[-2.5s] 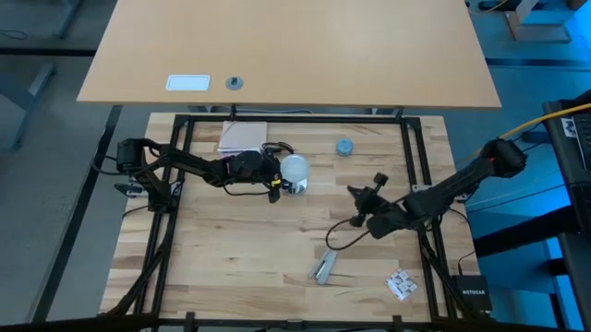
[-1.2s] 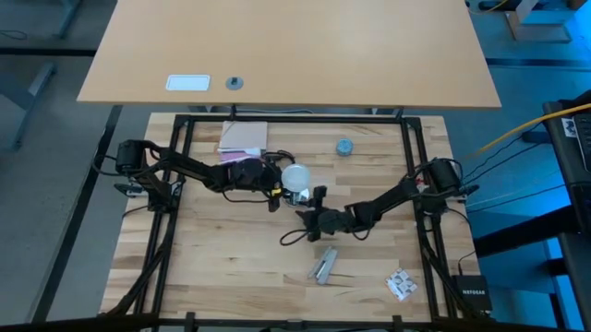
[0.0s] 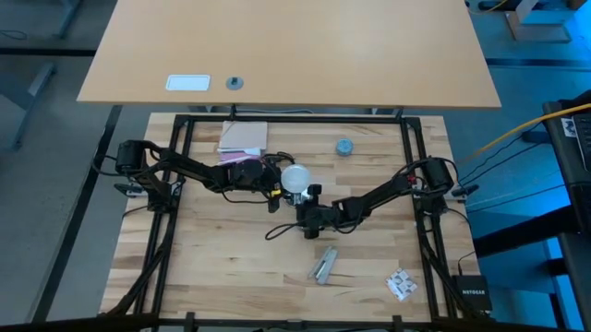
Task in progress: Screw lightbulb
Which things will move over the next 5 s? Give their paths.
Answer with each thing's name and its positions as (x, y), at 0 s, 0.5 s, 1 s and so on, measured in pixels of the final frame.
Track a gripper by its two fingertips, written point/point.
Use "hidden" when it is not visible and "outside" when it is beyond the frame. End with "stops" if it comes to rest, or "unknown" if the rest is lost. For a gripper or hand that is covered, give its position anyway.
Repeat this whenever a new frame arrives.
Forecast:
coiled black lamp cord: (276, 162) (258, 172) (253, 205) stops
robot's right gripper: (300, 205)/(300, 203) (308, 200)/(308, 199) (312, 193)/(313, 192) (313, 201)/(313, 199) (333, 214)/(333, 212) (357, 185)/(358, 184) (344, 196)/(345, 195) (323, 206)/(327, 199) (300, 217)/(302, 208) (294, 210)/(295, 203) (299, 207)/(300, 203)

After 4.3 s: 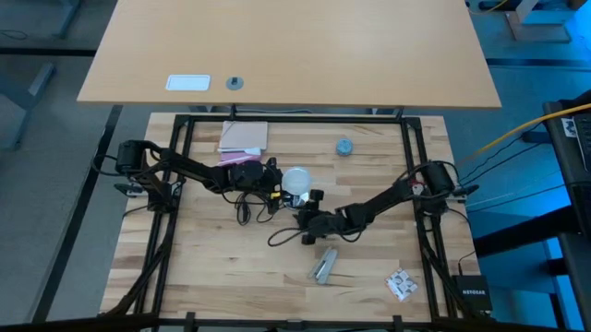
coiled black lamp cord: (251, 204) (253, 205) (256, 207) (269, 219) (270, 220) (272, 222) (273, 223) (274, 223) (275, 223) (276, 223) (280, 225)
robot's right gripper: (293, 213)/(295, 206) (297, 209)/(298, 203) (304, 205)/(305, 201) (309, 199)/(311, 196) (309, 199)/(310, 195) (302, 213)/(303, 208) (297, 218)/(299, 206) (298, 211)/(300, 201) (298, 212)/(300, 203) (303, 203)/(308, 195) (308, 193)/(313, 186)

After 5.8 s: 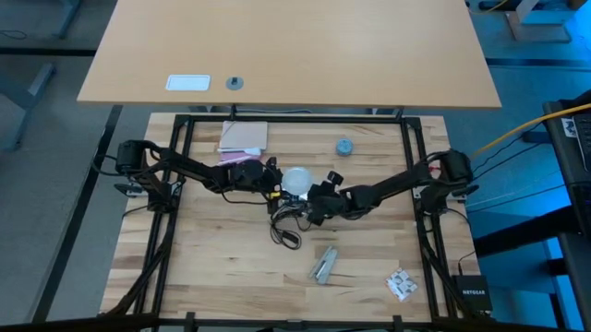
coiled black lamp cord: (287, 228) (287, 228) (288, 227) (293, 225) (304, 221) stops
robot's right gripper: (310, 197)/(314, 189) (298, 207)/(302, 198) (294, 212)/(298, 203) (300, 207)/(302, 202) (306, 204)/(308, 200) (311, 199)/(313, 196) (307, 208)/(308, 204) (306, 212)/(309, 202) (304, 209)/(308, 198) (291, 211)/(295, 200) (297, 208)/(301, 200)

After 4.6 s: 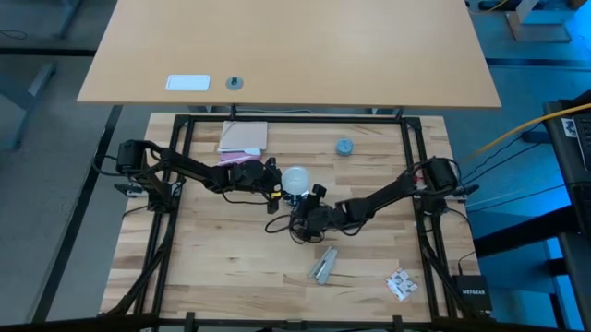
robot's right gripper: (292, 211)/(295, 201) (299, 207)/(302, 201) (301, 205)/(302, 203) (301, 206)/(302, 203) (301, 202)/(302, 199) (319, 202)/(319, 199) (356, 186)/(357, 183) (351, 194)/(353, 184) (333, 210)/(334, 198) (320, 221)/(321, 210) (316, 211)/(318, 200)

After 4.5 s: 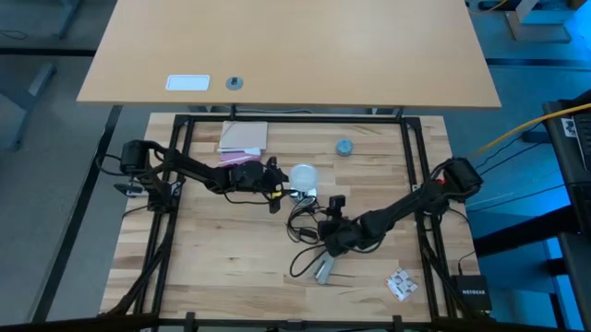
robot's right gripper: (320, 221)/(321, 210) (316, 211)/(318, 200) (315, 212)/(317, 202) (315, 212)/(317, 202) (306, 213)/(308, 202) (305, 210)/(306, 204) (313, 204)/(313, 203) stops

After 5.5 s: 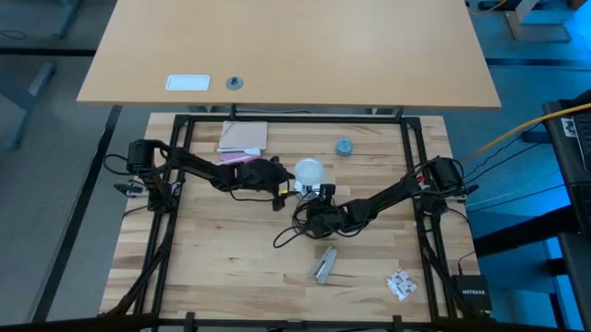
coiled black lamp cord: (310, 217) (310, 217) (310, 217) (310, 217) (311, 217) (313, 215) (318, 210) (321, 207) (324, 205) (329, 202) (329, 202)
robot's left gripper: (297, 178)/(299, 191) (303, 176)/(305, 189) (308, 170)/(309, 184) (311, 174)/(312, 187) (311, 176)/(312, 184) stops
robot's right gripper: (312, 206)/(312, 205) (312, 206)/(312, 205) (312, 206)/(312, 205) (312, 206)/(312, 205) (313, 204)/(313, 204) (317, 201)/(318, 200) (322, 190)/(323, 190) (325, 186)/(325, 186) (322, 189)/(325, 183) (317, 195)/(321, 189) (305, 200)/(308, 193)

